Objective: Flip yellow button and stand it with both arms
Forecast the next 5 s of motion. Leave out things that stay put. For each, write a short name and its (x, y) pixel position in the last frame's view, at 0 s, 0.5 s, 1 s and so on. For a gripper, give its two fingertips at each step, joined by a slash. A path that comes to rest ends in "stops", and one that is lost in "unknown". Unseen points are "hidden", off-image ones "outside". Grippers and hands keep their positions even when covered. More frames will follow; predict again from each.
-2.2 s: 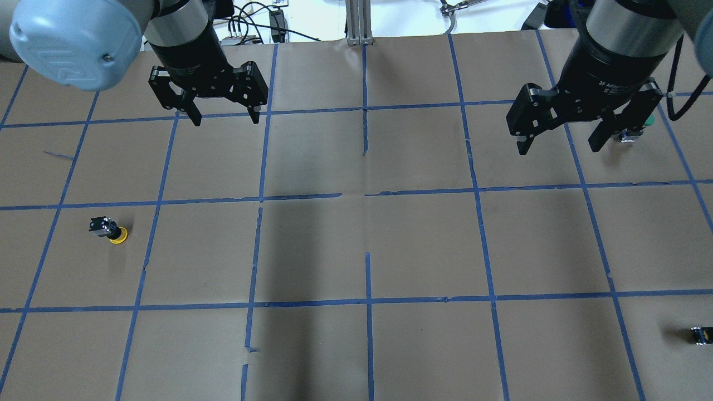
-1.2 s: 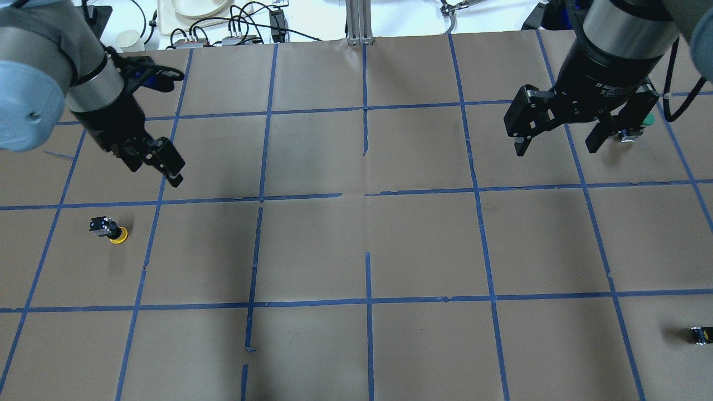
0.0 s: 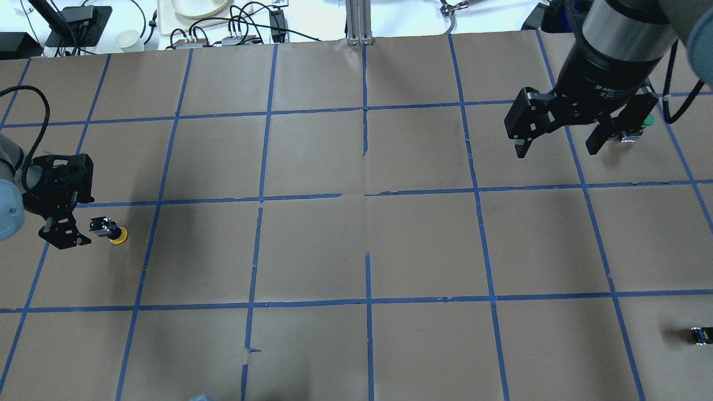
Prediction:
yellow push button with black body: (108, 229) (108, 229) (108, 229) (108, 229) (164, 207) (222, 185) (287, 162) (359, 139) (403, 131) (424, 133) (427, 126)
robot's left gripper: (89, 204)/(87, 242) (103, 202)/(91, 239) (107, 204)/(94, 240) (106, 215)/(100, 231) (118, 203)/(114, 217) (179, 180)/(178, 195) (283, 149)/(284, 163) (352, 125)/(354, 140) (394, 124)/(395, 141) (411, 125)/(411, 144) (411, 120)/(412, 140)
robot's right gripper: (521, 152)/(586, 150) (527, 150)/(595, 150) (533, 159)/(606, 164) (515, 159)/(581, 165) (511, 164)/(576, 171) (512, 166)/(575, 174) (508, 155)/(569, 177) (472, 117)/(511, 161) (463, 78)/(488, 131) (453, 68)/(471, 124) (451, 80)/(469, 135)

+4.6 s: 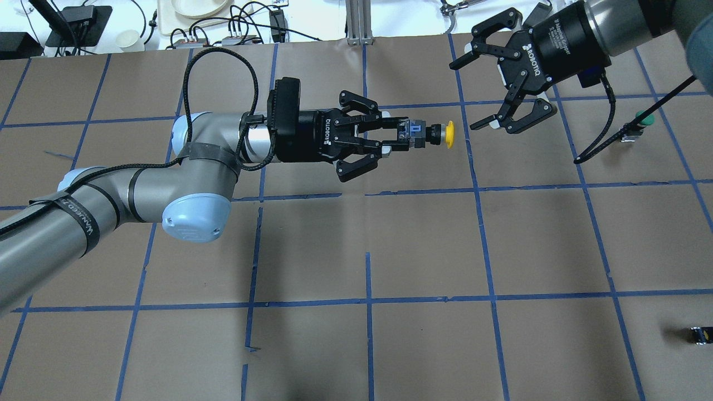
yellow push button with black body: (427, 134) (427, 125) (426, 115) (426, 104) (426, 100) (425, 98) (422, 94) (450, 94) (488, 108) (555, 146) (616, 181)
robot's left gripper: (411, 124)/(411, 143) (411, 120)/(412, 140) (410, 97)/(410, 118) (410, 91)/(410, 111) (410, 91)/(410, 111) (410, 90)/(410, 110) (405, 71)/(407, 112) (391, 36)/(393, 89) (365, 11)/(378, 48) (301, 28)/(329, 49) (226, 49)/(265, 63)
robot's right gripper: (452, 69)/(471, 125) (450, 81)/(469, 136) (445, 91)/(464, 145) (438, 73)/(453, 130) (434, 76)/(446, 125) (431, 90)/(437, 115) (429, 85)/(434, 110) (442, 80)/(447, 106) (493, 97)/(504, 118) (549, 133)/(567, 148) (619, 174)/(637, 187)

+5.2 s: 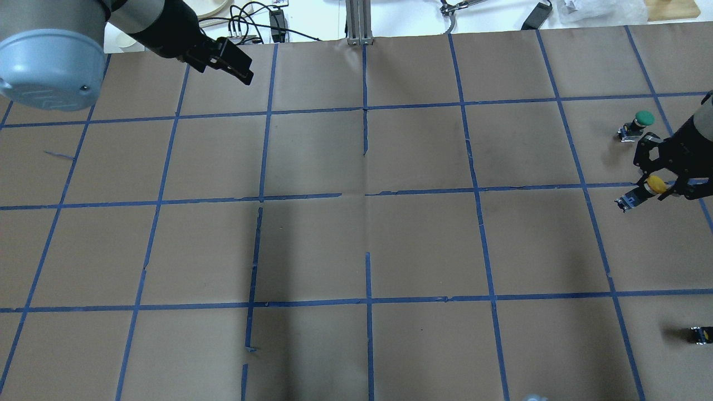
yellow push button with black body: (641, 194) (660, 194) (664, 197) (666, 200) (666, 204) (672, 210) (670, 218) (670, 223) stops
robot's left gripper: (205, 70)/(248, 80) (185, 107)/(234, 106) (173, 125)/(225, 119) (169, 127)/(221, 122) stops
robot's right gripper: (641, 182)/(660, 195) (660, 182)/(678, 195) (674, 187)/(692, 200) (674, 188)/(690, 201) (670, 192)/(686, 205) (674, 199)/(691, 211) (673, 207)/(690, 220) (674, 209)/(696, 223) (673, 200)/outside (673, 182)/outside (644, 162)/(696, 185)

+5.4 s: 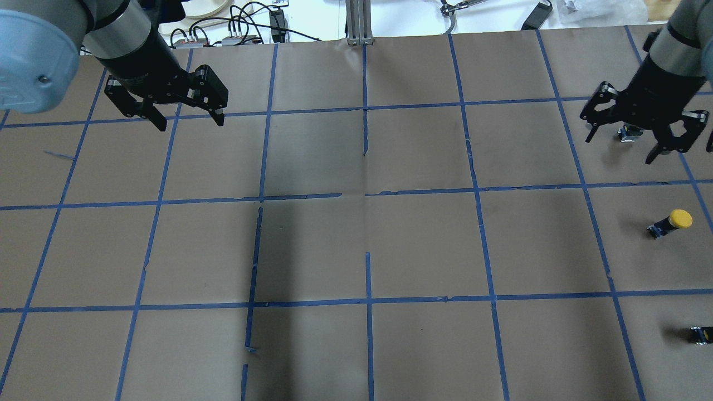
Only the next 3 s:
robot's right gripper: (591, 140)/(646, 160) (513, 142)/(569, 156) (503, 150)/(564, 164) (504, 152)/(566, 165) (510, 153)/(572, 165) (517, 155)/(580, 166) (518, 155)/(581, 166)

